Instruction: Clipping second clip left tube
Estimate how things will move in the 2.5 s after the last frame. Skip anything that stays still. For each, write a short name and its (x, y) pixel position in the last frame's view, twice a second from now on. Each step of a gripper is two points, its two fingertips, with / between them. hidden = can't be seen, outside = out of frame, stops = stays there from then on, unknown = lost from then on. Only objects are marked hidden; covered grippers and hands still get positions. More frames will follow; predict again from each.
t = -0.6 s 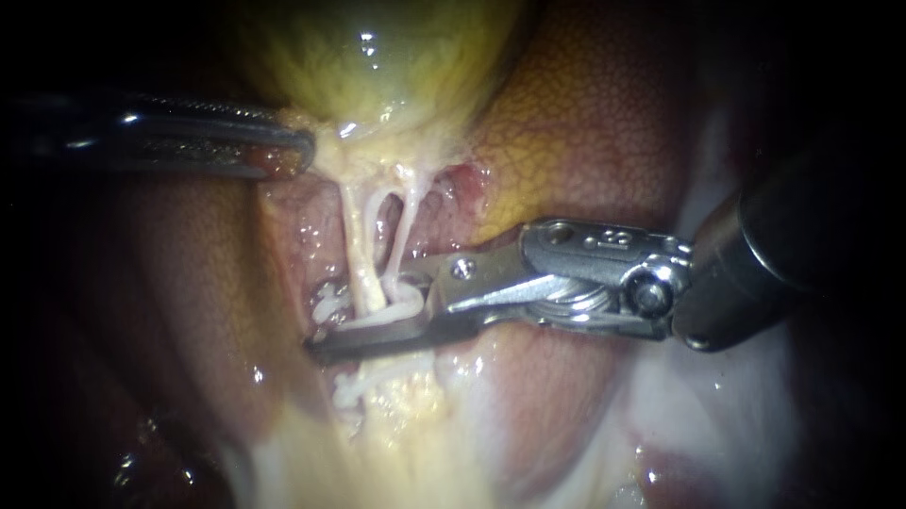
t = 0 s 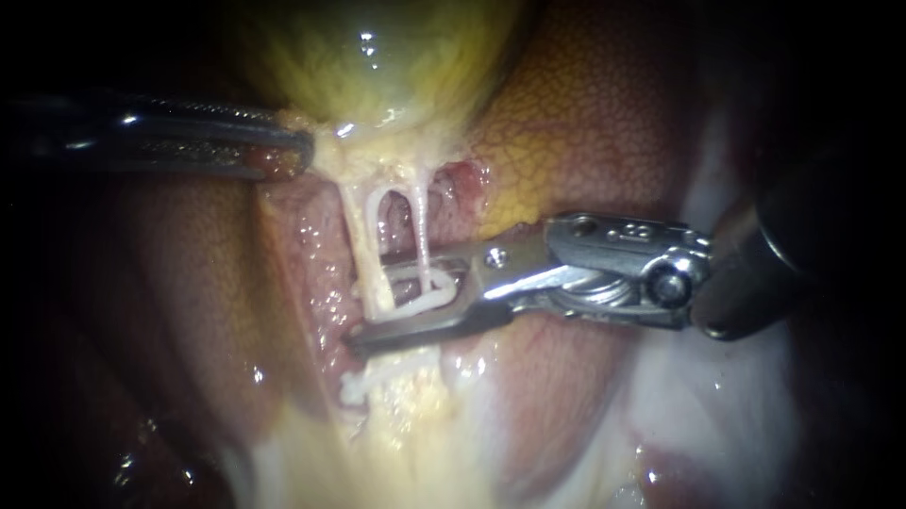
white surgical clip: (405, 298) (497, 295) (503, 303) (464, 306) (436, 301) (391, 328)
right gripper: (360, 273)/(348, 344) (448, 259)/(445, 342) (443, 264)/(450, 366) (409, 271)/(412, 364) (385, 264)/(388, 352) (337, 297)/(351, 390)

